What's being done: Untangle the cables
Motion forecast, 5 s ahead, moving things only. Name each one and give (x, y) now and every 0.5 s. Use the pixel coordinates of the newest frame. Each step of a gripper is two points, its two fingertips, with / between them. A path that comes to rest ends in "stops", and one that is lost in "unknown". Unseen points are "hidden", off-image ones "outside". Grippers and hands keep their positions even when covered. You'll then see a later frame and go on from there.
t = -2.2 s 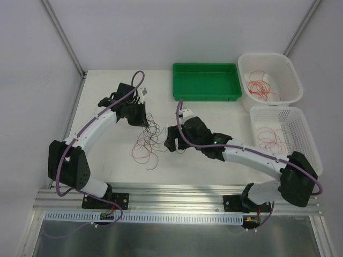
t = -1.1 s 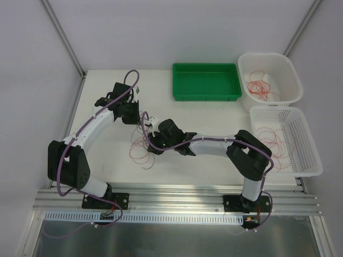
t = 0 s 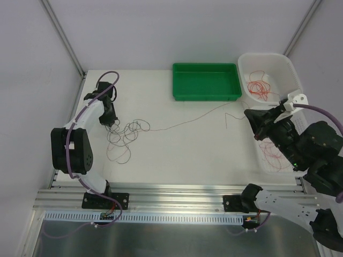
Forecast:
thin pink cable: (171, 127) (165, 133) (158, 138) (156, 142) (162, 144) (164, 143) (166, 142) (174, 142) (188, 136) (196, 125) (210, 139)
robot's left gripper: (110, 125)/(110, 125) (114, 125)/(115, 124) (127, 124)/(128, 124) (128, 124)/(128, 124) (128, 124)/(128, 124) (128, 124)/(128, 124) (125, 123)/(126, 123) (124, 125)/(124, 125) (122, 127)/(123, 127) (119, 134)/(120, 134) (118, 135)/(118, 135)
robot's right gripper: (246, 110)/(246, 110) (215, 134)/(216, 133) (189, 152)/(200, 145) (159, 141)/(166, 132) (149, 140)/(155, 133) (149, 135)/(150, 135) (160, 121)/(160, 121) (190, 112)/(190, 112) (214, 112)/(214, 112) (229, 89)/(229, 89) (239, 81)/(239, 81)

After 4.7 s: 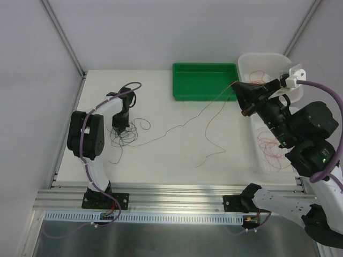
thin pink cable: (198, 122) (221, 154) (216, 168) (215, 168) (215, 168) (215, 168) (214, 166) (213, 147) (258, 132) (272, 131) (272, 139)
short black cable: (122, 138) (121, 139) (126, 138) (128, 141) stops
long black cable: (126, 134) (125, 134) (130, 133) (132, 136) stops
robot's left gripper: (118, 133)/(119, 133) (119, 133)/(119, 133) (127, 127)/(128, 127) (128, 125)/(130, 125) (123, 123)/(133, 122) (116, 119)/(134, 118) stops
robot's right gripper: (234, 82)/(234, 82) (215, 105)/(215, 105) (216, 149)/(217, 149) (216, 158)/(234, 161) (213, 164)/(231, 168) (210, 162)/(222, 164) (211, 157)/(211, 157) (217, 132)/(217, 132) (271, 99)/(271, 99) (302, 99)/(302, 99) (285, 112)/(295, 127)

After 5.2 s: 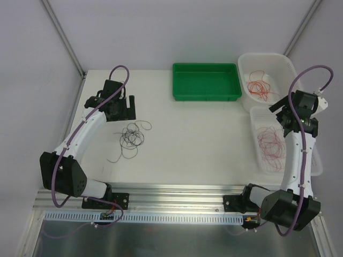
short black cable: (129, 142) (129, 142) (137, 142) (145, 142) (148, 142) (146, 142) (145, 142) (151, 144) (167, 150) (185, 154) (192, 155)
long black cable: (132, 138) (132, 138) (141, 137) (150, 135) (151, 135) (149, 135) (147, 134) (154, 133) (177, 139) (194, 145) (202, 148)
robot's left gripper: (116, 119)/(134, 118) (123, 127)/(139, 126) (137, 137)/(140, 137) (153, 128)/(153, 128) (155, 128)/(156, 128) (155, 127)/(155, 127) (143, 122)/(143, 122) (125, 118)/(129, 118) (124, 120)/(127, 120) (151, 133)/(161, 134) (170, 154)/(180, 160)
robot's right gripper: (276, 110)/(289, 126) (221, 125)/(239, 129) (184, 144)/(201, 139) (174, 142)/(189, 138) (158, 140)/(170, 137) (154, 141)/(162, 140) (162, 141)/(162, 141) (189, 137)/(189, 137) (222, 125)/(222, 125) (218, 125)/(218, 125) (218, 127)/(218, 127)

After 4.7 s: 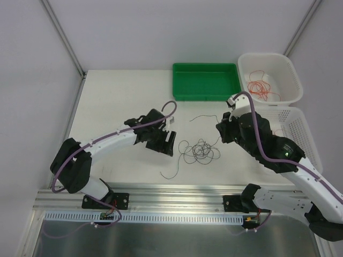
short black cable: (192, 155) (193, 155) (190, 153) (147, 129) (131, 113) (130, 118) (131, 116) (131, 114) (134, 114) (134, 114) (127, 114)
long black cable: (202, 148) (203, 148) (204, 147) (188, 140) (179, 141) (174, 140) (174, 139) (175, 138) (193, 135) (214, 130) (223, 125)
robot's left gripper: (160, 150)/(172, 154) (176, 155)/(184, 160) (174, 151)/(175, 152) (117, 116)/(117, 115) (98, 103)/(99, 103) (102, 106)/(103, 106) (103, 106)/(104, 106) (103, 106)/(104, 106) (97, 107)/(98, 107) (87, 110)/(88, 109) (86, 112)/(86, 112)
robot's right gripper: (218, 125)/(218, 125) (217, 129)/(217, 129) (224, 131)/(224, 131) (239, 135)/(239, 135) (233, 142)/(235, 142) (195, 137)/(210, 132) (162, 126)/(174, 121) (166, 125)/(166, 125) (215, 118)/(215, 118) (229, 120)/(229, 120) (238, 109)/(238, 109)

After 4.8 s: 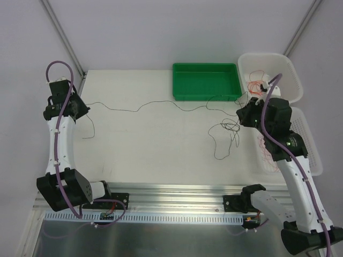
short black cable: (134, 111) (112, 120) (102, 120) (128, 116) (145, 116) (149, 119) (166, 114) (196, 76) (203, 78) stops
long black cable: (226, 126) (216, 124) (215, 130) (204, 139) (197, 142) stops
robot's left gripper: (85, 111)/(85, 111) (89, 117)/(90, 117) (94, 121)/(94, 121) (122, 110)/(122, 110) (139, 110)/(140, 110) (144, 111)/(145, 111) (138, 110)/(148, 111) (125, 109)/(143, 109) (127, 110)/(144, 110) (130, 112)/(147, 112) (134, 113)/(150, 113)
robot's right gripper: (238, 111)/(238, 111) (229, 106)/(229, 106) (227, 111)/(227, 111) (195, 132)/(204, 130) (167, 134)/(178, 125) (154, 122)/(161, 117) (169, 109)/(169, 109) (206, 61)/(206, 61) (211, 67)/(211, 67) (206, 80)/(219, 78) (203, 98)/(218, 97)

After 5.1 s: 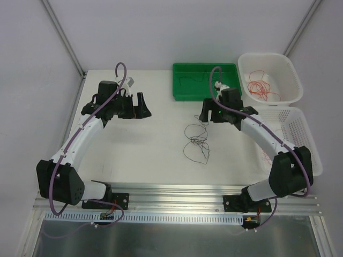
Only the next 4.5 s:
long black cable: (197, 140) (197, 140) (186, 142) (171, 145) (178, 142) (184, 138) (185, 136) (185, 133) (189, 129) (184, 134)
robot's left gripper: (136, 114)/(151, 114) (143, 119)/(158, 119) (149, 124)/(163, 124) (153, 128)/(166, 126) (154, 129)/(167, 127) (161, 124)/(173, 131) (165, 127)/(174, 137) (172, 136)/(173, 137) (160, 123)/(160, 123) (122, 108)/(122, 108)
robot's right gripper: (200, 118)/(214, 118) (193, 140)/(206, 140) (188, 144)/(188, 144) (176, 137)/(176, 137) (186, 129)/(186, 129) (187, 126)/(187, 126) (189, 123)/(189, 123) (192, 121)/(192, 121) (219, 121)/(219, 121) (230, 123)/(233, 124)

